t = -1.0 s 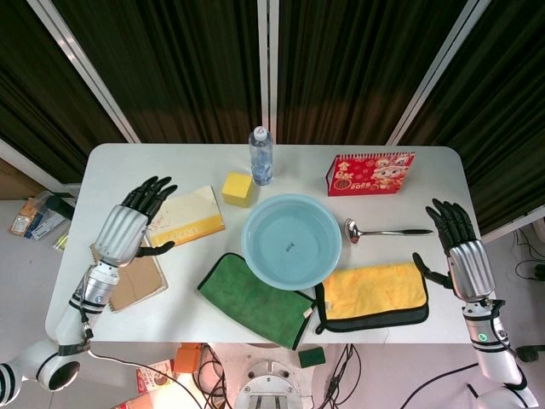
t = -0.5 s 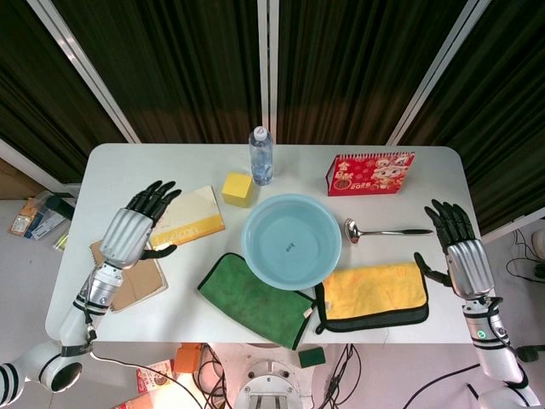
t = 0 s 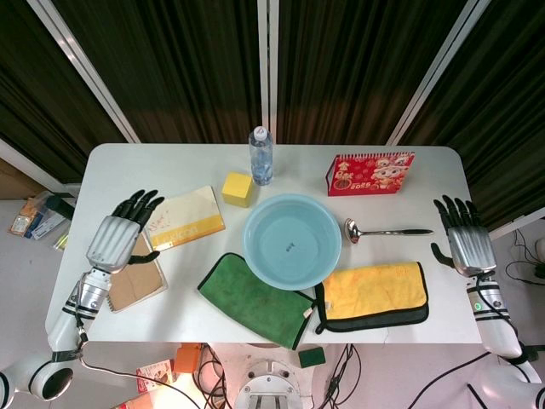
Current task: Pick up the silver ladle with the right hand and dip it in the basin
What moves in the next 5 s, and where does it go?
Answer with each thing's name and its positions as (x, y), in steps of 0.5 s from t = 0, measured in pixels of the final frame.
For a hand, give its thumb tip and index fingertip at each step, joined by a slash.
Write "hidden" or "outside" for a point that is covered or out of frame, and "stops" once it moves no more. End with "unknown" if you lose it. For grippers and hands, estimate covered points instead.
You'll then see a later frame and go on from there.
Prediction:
left robot hand: (158, 253)/(163, 199) (148, 258)/(152, 204) (142, 261)/(145, 206) (139, 260)/(140, 206) (139, 260)/(142, 207) (140, 260)/(143, 207) stops
right robot hand: (433, 244)/(434, 200) (412, 239)/(410, 201) (396, 239)/(393, 216) (392, 240)/(391, 223) (391, 237)/(391, 226) (393, 237)/(393, 228) stops

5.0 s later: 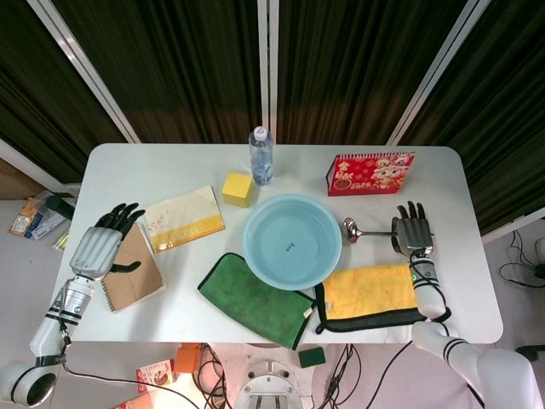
silver ladle: (384, 233) (390, 223) (395, 216) (397, 209) (395, 206) (379, 204) (338, 208) (318, 222) (312, 230) (315, 236) (320, 237)
left robot hand: (140, 262)/(145, 210) (141, 263)/(145, 211) (143, 263)/(148, 211) (145, 263)/(150, 211) (144, 263)/(149, 211) (140, 261)/(143, 209) (131, 258)/(132, 205) (128, 257)/(127, 204) stops
right robot hand: (393, 236)/(394, 231) (400, 226)/(400, 221) (407, 221)/(407, 215) (408, 216)/(409, 211) (406, 214)/(406, 209) (390, 211)/(390, 206) (353, 211)/(352, 205) (330, 223)/(328, 216) (323, 231)/(320, 225) (326, 237)/(324, 231) (331, 238)/(330, 232)

